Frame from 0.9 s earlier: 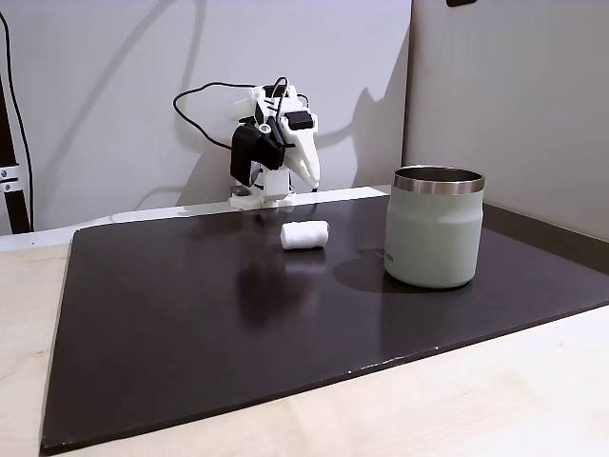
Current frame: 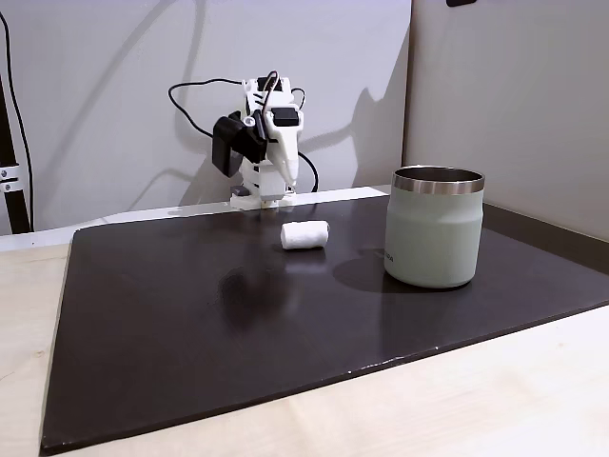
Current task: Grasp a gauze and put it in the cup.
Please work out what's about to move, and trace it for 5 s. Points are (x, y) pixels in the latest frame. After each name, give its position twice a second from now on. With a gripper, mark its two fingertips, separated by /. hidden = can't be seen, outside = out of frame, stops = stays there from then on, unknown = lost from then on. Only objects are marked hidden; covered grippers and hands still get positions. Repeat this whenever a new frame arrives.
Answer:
white gauze roll: (304, 235) (304, 235) (304, 235) (311, 218) (328, 175) (344, 132) (387, 137) (422, 140) (428, 138) hidden hidden
white robot gripper: (291, 187)/(294, 186) (291, 194)/(305, 189) (292, 213)/(313, 211) (303, 219)/(323, 224) (322, 179)/(339, 183) (341, 138)/(355, 142) (382, 143)/(398, 144) (416, 148)/(434, 146) (421, 148)/(442, 145) (423, 149)/(460, 124) (423, 149)/(473, 109)

